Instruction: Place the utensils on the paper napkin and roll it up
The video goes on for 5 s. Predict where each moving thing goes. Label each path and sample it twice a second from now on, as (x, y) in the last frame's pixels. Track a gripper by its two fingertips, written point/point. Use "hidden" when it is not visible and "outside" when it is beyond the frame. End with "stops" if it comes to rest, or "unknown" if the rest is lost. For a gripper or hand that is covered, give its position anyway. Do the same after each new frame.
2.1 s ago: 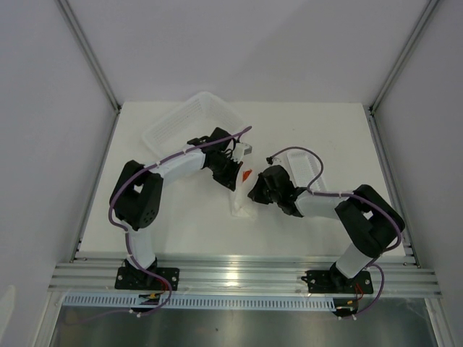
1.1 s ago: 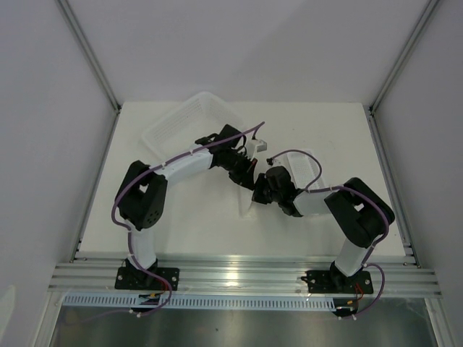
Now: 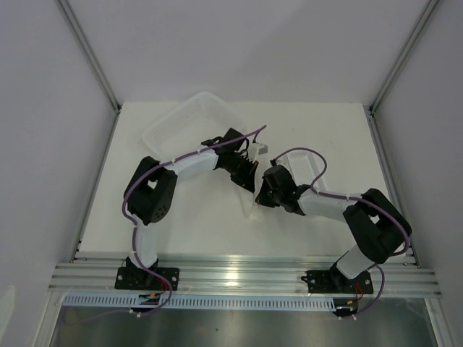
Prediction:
white napkin roll with orange utensils: (250, 189) (250, 189) (250, 190) (250, 191) (250, 191) (250, 192) (249, 192) (249, 193) (253, 194) (255, 189) (257, 163)
robot's left gripper: (254, 191)/(254, 191) (254, 191)/(254, 191) (259, 194)/(259, 194) (260, 198)/(260, 198) (260, 199)/(260, 199) (260, 199)/(260, 199) (258, 197)/(262, 198) (256, 182)/(261, 186) (233, 193)/(239, 198) (220, 176)/(228, 186) (180, 120)/(205, 138)
robot's right gripper: (256, 200)/(256, 200) (263, 196)/(263, 196) (256, 196)/(256, 196) (259, 198)/(259, 198) (262, 201)/(268, 204) (253, 201)/(258, 204) (254, 204)/(254, 204) (254, 203)/(254, 203) (259, 201)/(259, 201) (262, 198)/(262, 198) (264, 173)/(264, 173)

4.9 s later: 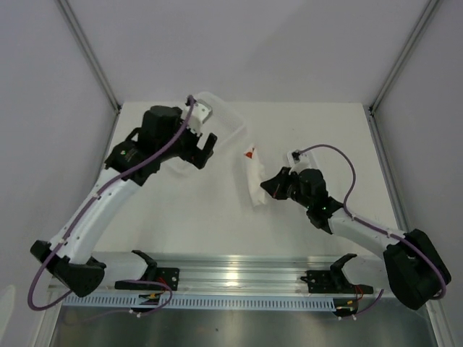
white napkin roll with orange utensils: (255, 176) (259, 126) (252, 122) (243, 122) (236, 126) (235, 127) (234, 129) (234, 131) (230, 127) (224, 126) (226, 128)
robot's left gripper: (190, 134)/(212, 152) (197, 126)/(218, 145) (220, 133)/(237, 153) (225, 125)/(239, 142) (231, 126)/(241, 137) (236, 128)/(242, 136) (243, 132)/(243, 132) (243, 133)/(243, 134) (236, 129)/(237, 129) (230, 128)/(230, 128) (232, 130)/(232, 130)
robot's right gripper: (262, 183)/(262, 183) (269, 138)/(269, 138) (265, 135)/(265, 135) (257, 135)/(257, 135) (250, 140)/(250, 140) (250, 140)/(250, 140) (248, 142)/(248, 142) (247, 146)/(248, 139) (251, 135)/(257, 127) (234, 128)/(234, 128) (243, 122)/(243, 122)

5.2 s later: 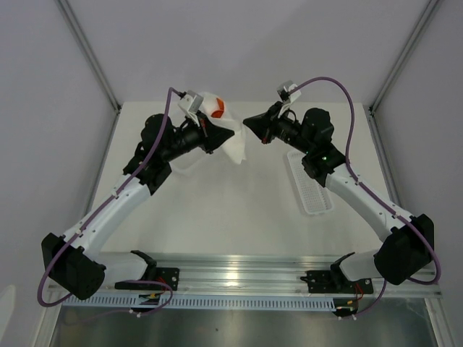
white napkin roll with orange utensils: (227, 129) (224, 127) (226, 132) (228, 135) (231, 139) (234, 143) (234, 143) (235, 140) (239, 135) (245, 120) (244, 114)
robot's left gripper: (233, 131)/(233, 131) (229, 129)/(229, 130) (230, 133)/(231, 134) (235, 137)/(235, 137) (239, 142)/(239, 142) (242, 148)/(242, 148) (243, 146)/(243, 146) (242, 144)/(243, 146) (240, 139)/(245, 153) (231, 131)/(237, 146) (234, 130)/(239, 147)
robot's right gripper: (244, 120)/(244, 120) (256, 122)/(258, 121) (235, 138)/(240, 132) (238, 138)/(241, 133) (237, 143)/(238, 139) (240, 153)/(240, 148) (237, 155)/(237, 150) (237, 153)/(237, 153) (240, 150)/(240, 149) (246, 135)/(246, 134) (241, 130)/(241, 129)

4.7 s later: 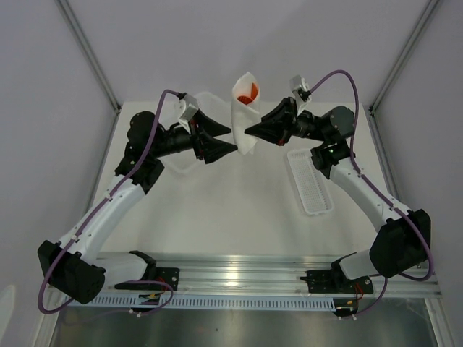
white napkin roll with orange utensils: (246, 114) (243, 114) (241, 113) (241, 111) (242, 107) (239, 110) (242, 110) (240, 119) (236, 126) (235, 129) (234, 132)
robot's left gripper: (232, 130)/(238, 146) (237, 131)/(241, 147) (242, 136)/(244, 140) (241, 136)/(246, 154) (244, 144)/(245, 146) (242, 138)/(247, 157) (235, 136)/(241, 157) (233, 120)/(238, 142) (238, 125)/(238, 126) (232, 115)/(238, 128) (232, 119)/(234, 124)
robot's right gripper: (245, 128)/(245, 128) (241, 129)/(241, 129) (239, 129)/(239, 128) (239, 130)/(239, 129) (239, 126)/(239, 125) (238, 127)/(238, 126) (239, 127)/(239, 126) (242, 135)/(242, 135) (238, 142)/(238, 142) (237, 144)/(237, 144) (237, 148)/(237, 147)

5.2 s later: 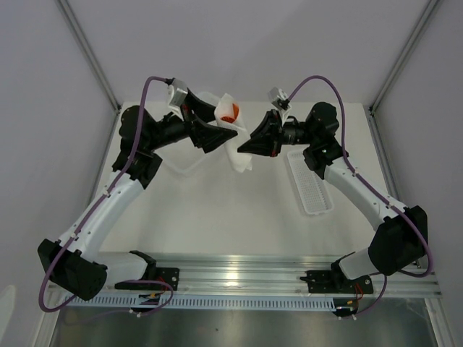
white napkin roll with orange utensils: (234, 133) (224, 115) (216, 94) (199, 97) (201, 115) (200, 119) (198, 117) (196, 111) (200, 114) (204, 123) (202, 123)
robot's left gripper: (229, 112)/(237, 130) (202, 103)/(223, 120) (168, 117)/(191, 126) (164, 133)/(186, 141) (159, 135)/(181, 141) (161, 127)/(182, 137) (166, 116)/(184, 129) (176, 126)/(188, 145) (172, 113)/(190, 125) (186, 123)/(199, 135) (194, 119)/(203, 133)
robot's right gripper: (237, 148)/(237, 147) (225, 129)/(225, 128) (213, 102)/(213, 102) (196, 100)/(197, 100) (199, 127)/(199, 127) (196, 127)/(196, 128) (194, 127)/(194, 127) (192, 119)/(192, 120) (199, 128)/(199, 128) (213, 129)/(213, 128) (206, 135)/(206, 135)

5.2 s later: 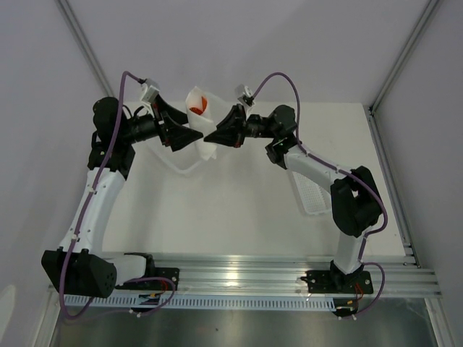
white napkin roll with orange utensils: (202, 124) (198, 125) (196, 125) (195, 123) (193, 121) (192, 120) (194, 122) (197, 139) (197, 150) (196, 157) (196, 160)
large white plastic basket: (194, 132) (194, 132) (194, 132) (194, 132) (194, 132) (194, 132) (194, 132) (194, 133) (192, 138) (191, 144) (192, 145)
robot's left gripper: (195, 119)/(203, 133) (207, 122)/(211, 137) (209, 122)/(212, 133) (210, 124)/(210, 125) (207, 121)/(208, 122) (199, 118)/(200, 119) (201, 123)/(201, 124) (204, 144)/(205, 144) (204, 158)/(205, 159) (203, 159)/(204, 160) (204, 168)/(205, 169)
robot's right gripper: (205, 137)/(205, 136) (200, 136)/(200, 136) (199, 138)/(199, 137) (198, 137)/(198, 137) (199, 145)/(197, 132) (226, 129)/(231, 119) (235, 137)/(240, 125) (232, 140)/(238, 129) (228, 139)/(234, 128) stops

